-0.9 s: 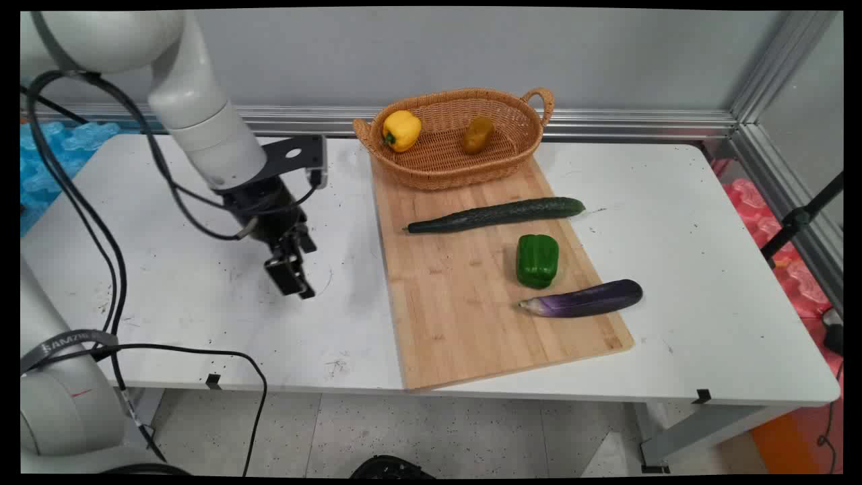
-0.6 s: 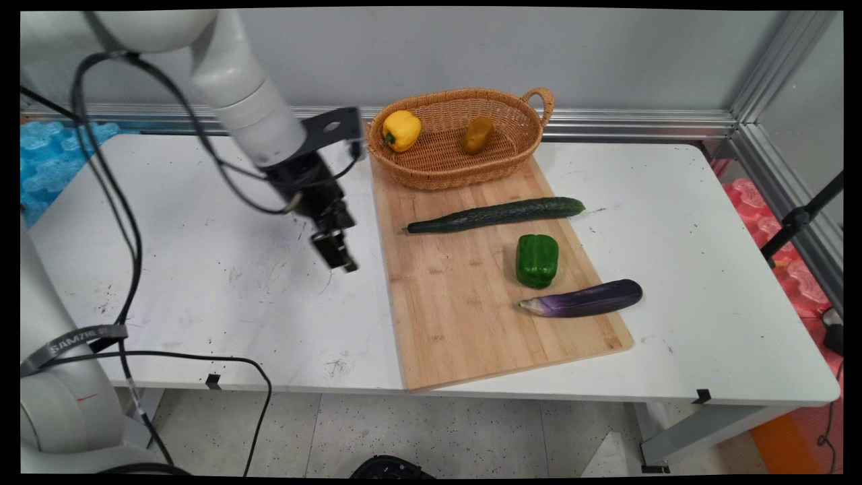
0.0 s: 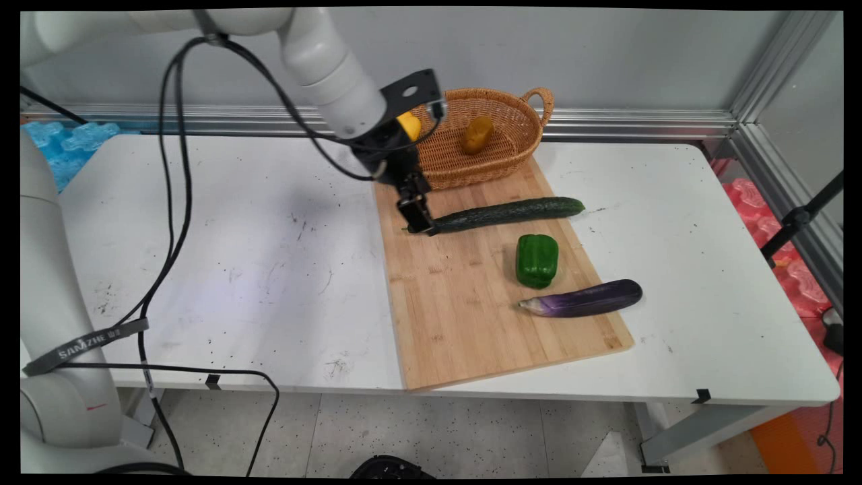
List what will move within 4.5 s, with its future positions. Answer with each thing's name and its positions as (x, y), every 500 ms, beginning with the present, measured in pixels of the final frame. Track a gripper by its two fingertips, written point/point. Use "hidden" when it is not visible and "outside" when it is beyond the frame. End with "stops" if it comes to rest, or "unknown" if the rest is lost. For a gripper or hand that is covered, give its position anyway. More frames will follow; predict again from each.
dark green cucumber: (496, 214) (496, 214) (496, 214) (500, 217) (507, 209) (514, 198) (511, 152) (503, 123) stops
black robot gripper: (430, 232)/(424, 193) (450, 235)/(442, 196) (461, 240)/(452, 204) (462, 236)/(457, 217) (467, 224)/(463, 210) (472, 211)/(470, 198) (466, 166)/(465, 152) (457, 136)/(458, 123) stops

